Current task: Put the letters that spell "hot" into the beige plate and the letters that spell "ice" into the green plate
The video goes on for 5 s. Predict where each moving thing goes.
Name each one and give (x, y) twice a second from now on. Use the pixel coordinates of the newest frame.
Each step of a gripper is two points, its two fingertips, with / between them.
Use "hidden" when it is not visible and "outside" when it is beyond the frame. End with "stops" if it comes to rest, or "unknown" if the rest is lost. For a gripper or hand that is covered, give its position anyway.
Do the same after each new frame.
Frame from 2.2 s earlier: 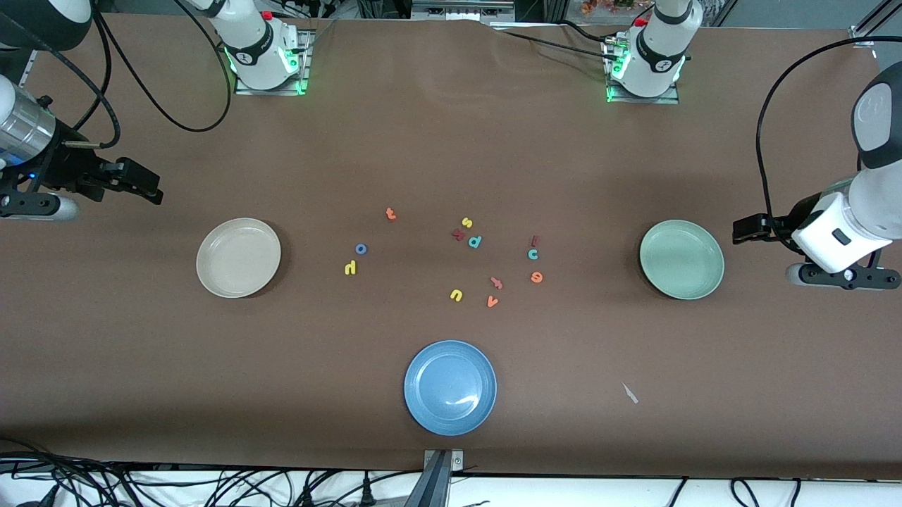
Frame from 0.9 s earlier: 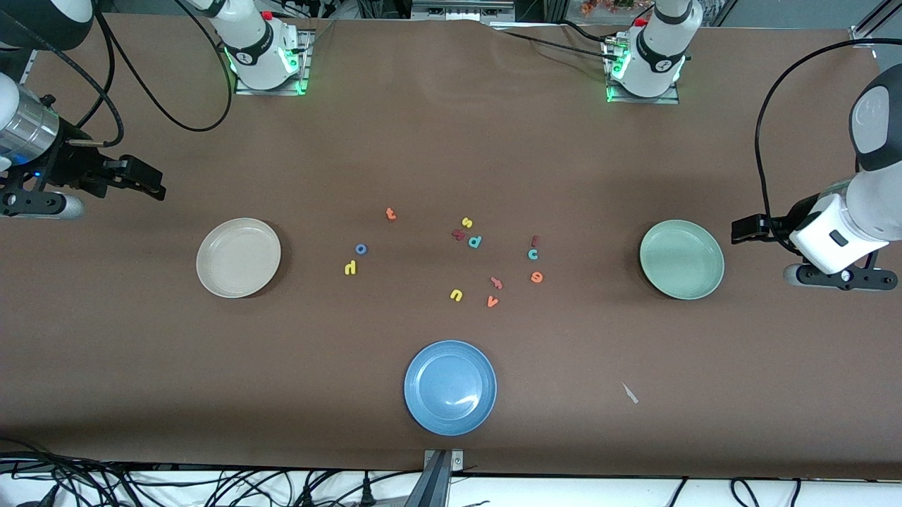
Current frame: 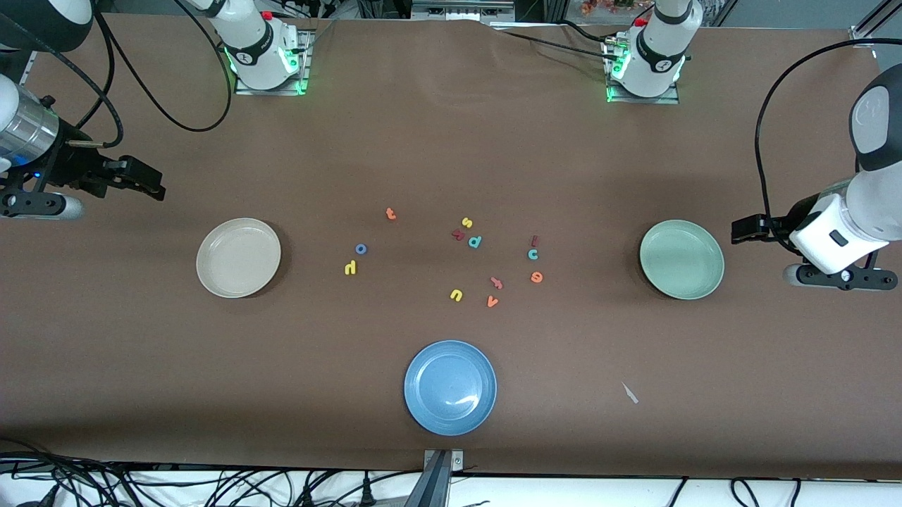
robot's right gripper: (107, 193)/(161, 196) (108, 195)/(160, 197) (107, 194)/(159, 197) (108, 190)/(161, 193) (105, 185)/(157, 188) (101, 183)/(153, 187) (100, 182)/(152, 186) (100, 180)/(153, 184) (101, 177)/(154, 180) stops

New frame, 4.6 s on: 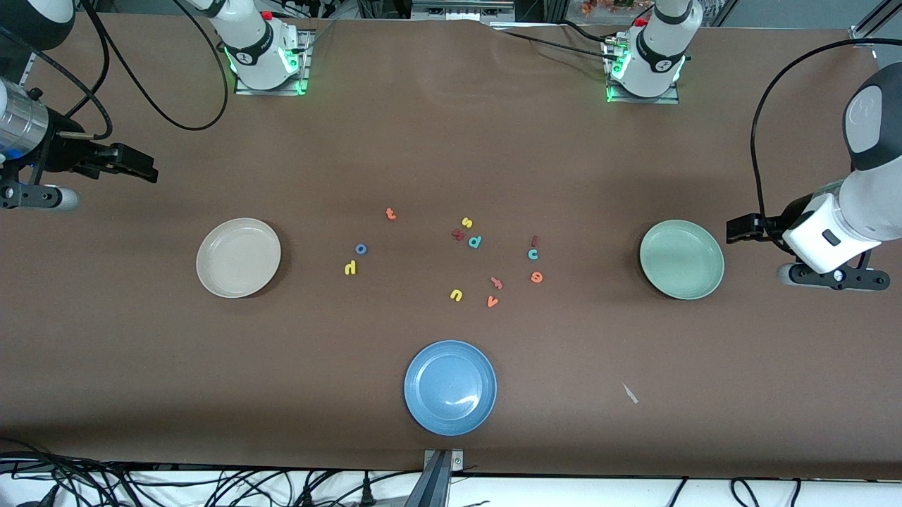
robot's left gripper: (730, 237)/(782, 242) (723, 237)/(775, 241) (633, 259)/(678, 252) (550, 287)/(585, 270) (534, 298)/(561, 277) (528, 290)/(549, 272) (527, 285)/(541, 274) (531, 284)/(538, 277) (561, 279)/(570, 273) (630, 256)/(641, 252) (675, 254)/(686, 252)
robot's right gripper: (101, 174)/(154, 178) (101, 174)/(154, 177) (101, 174)/(154, 177) (107, 181)/(159, 184) (138, 215)/(187, 217) (199, 247)/(246, 250) (245, 263)/(289, 264) (274, 284)/(315, 286) (309, 292)/(348, 295) (327, 294)/(364, 296) (326, 287)/(362, 289)

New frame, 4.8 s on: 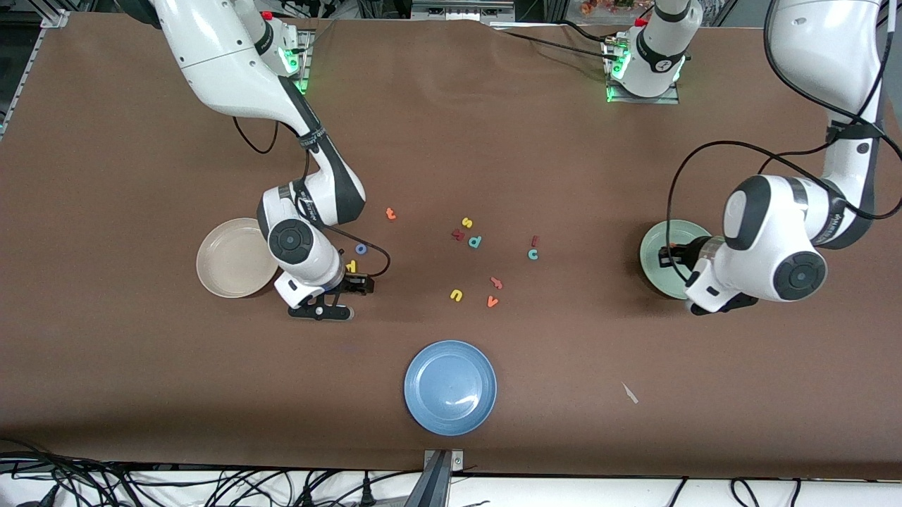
yellow letter h: (350, 268) (350, 268) (350, 268) (350, 268) hidden hidden hidden hidden (264, 269) stops
robot's left gripper: (663, 251)/(675, 248) (672, 260)/(683, 259) (661, 265)/(691, 261) (635, 256)/(674, 251) (560, 246)/(597, 237) (522, 235)/(553, 227) (527, 238)/(549, 233) (524, 242)/(543, 238) (530, 244)/(537, 242) (539, 249)/(542, 249) (599, 251)/(601, 251)
robot's right gripper: (326, 289)/(363, 292) (326, 285)/(361, 287) (331, 270)/(367, 273) (335, 269)/(366, 271) (345, 270)/(355, 270) (325, 268)/(335, 267) (251, 275)/(262, 274) (240, 275)/(250, 273) (245, 269)/(264, 267) (278, 262)/(304, 261) (324, 250)/(351, 254)

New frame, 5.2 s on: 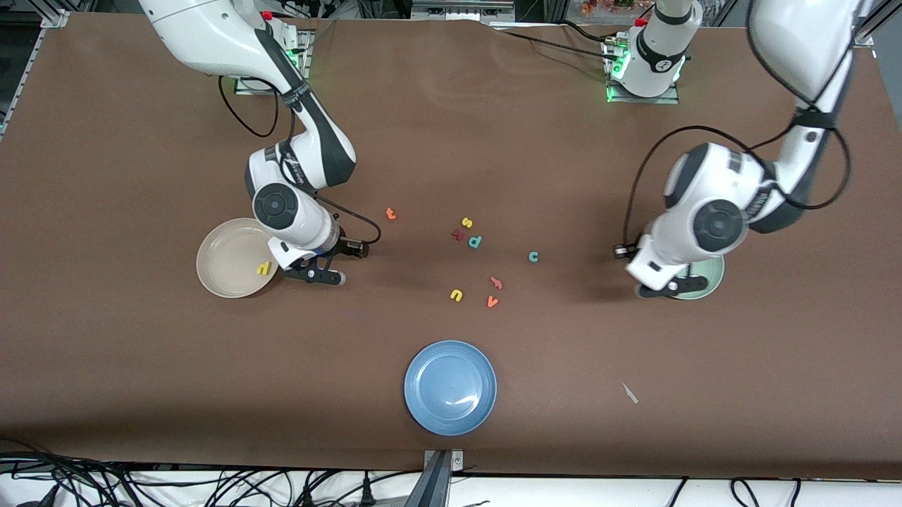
robot's left gripper: (633, 252)/(636, 252) (707, 247)/(710, 247) (696, 245)/(698, 245) (692, 247)/(717, 250) (679, 243)/(721, 245) (588, 253)/(625, 245) (526, 270)/(555, 258) (525, 268)/(544, 260) (525, 262)/(543, 255) (529, 259)/(537, 257) (557, 260)/(564, 258)
robot's right gripper: (333, 250)/(360, 255) (341, 249)/(367, 254) (346, 248)/(371, 253) (353, 250)/(365, 252) (333, 255)/(343, 257) (277, 263)/(289, 263) (252, 266)/(263, 265) (243, 265)/(277, 262) (322, 245)/(355, 249) (375, 221)/(406, 229) (376, 218)/(407, 226)

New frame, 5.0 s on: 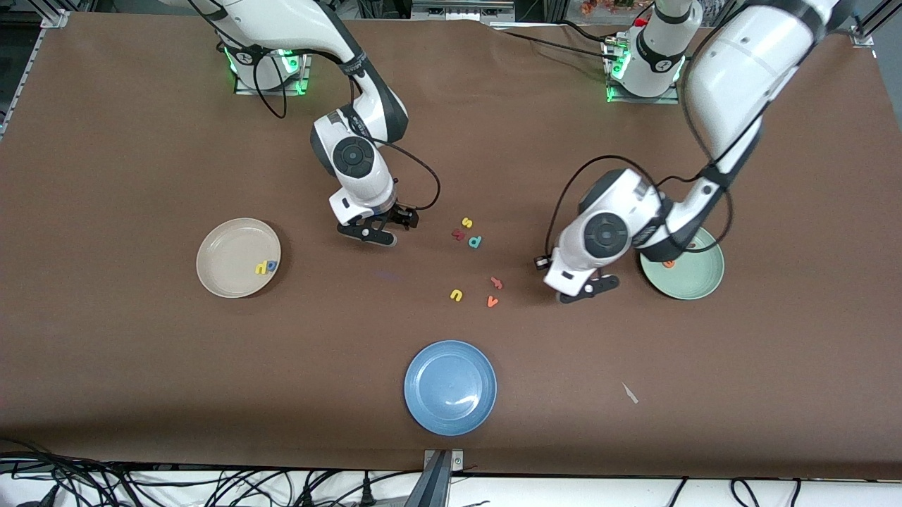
orange letter t: hidden hidden hidden (390, 214) hidden hidden hidden hidden hidden (234, 270) (234, 270)
robot's left gripper: (552, 260)/(559, 258) (649, 248)/(657, 247) (675, 243)/(683, 243) (669, 248)/(694, 249) (705, 247)/(751, 245) (707, 248)/(759, 245) (697, 253)/(752, 249) (726, 241)/(778, 238) stops
robot's right gripper: (375, 219)/(407, 226) (380, 214)/(411, 221) (378, 213)/(409, 221) (382, 215)/(403, 221) (389, 218)/(396, 220) (370, 224)/(376, 226) (299, 247)/(307, 247) (235, 260)/(243, 259) (223, 261)/(237, 259) (211, 267)/(251, 263) (184, 257)/(227, 256)

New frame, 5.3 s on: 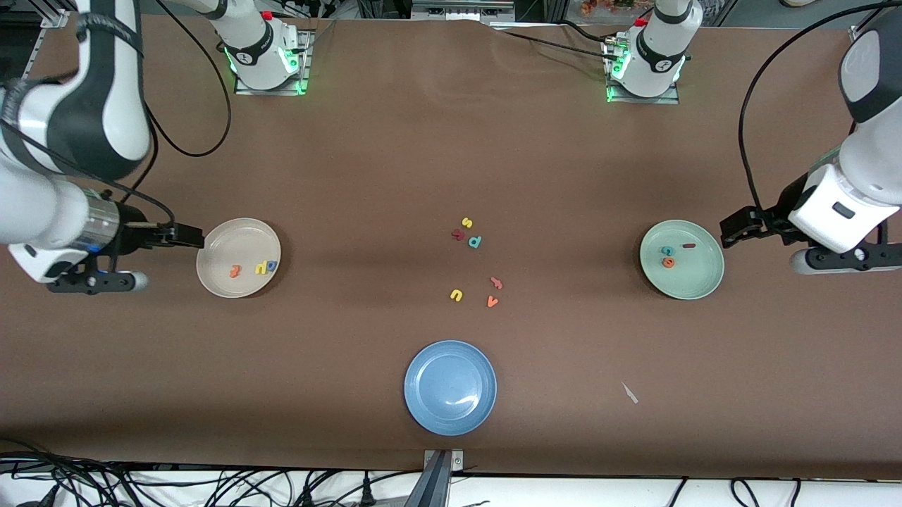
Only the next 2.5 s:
robot's left gripper: (725, 242)/(780, 239) (744, 241)/(802, 241) stops
robot's right gripper: (154, 243)/(200, 243) (118, 224)/(168, 223) (110, 219)/(161, 218) (93, 189)/(146, 191) (99, 164)/(152, 165) (103, 169)/(157, 167)

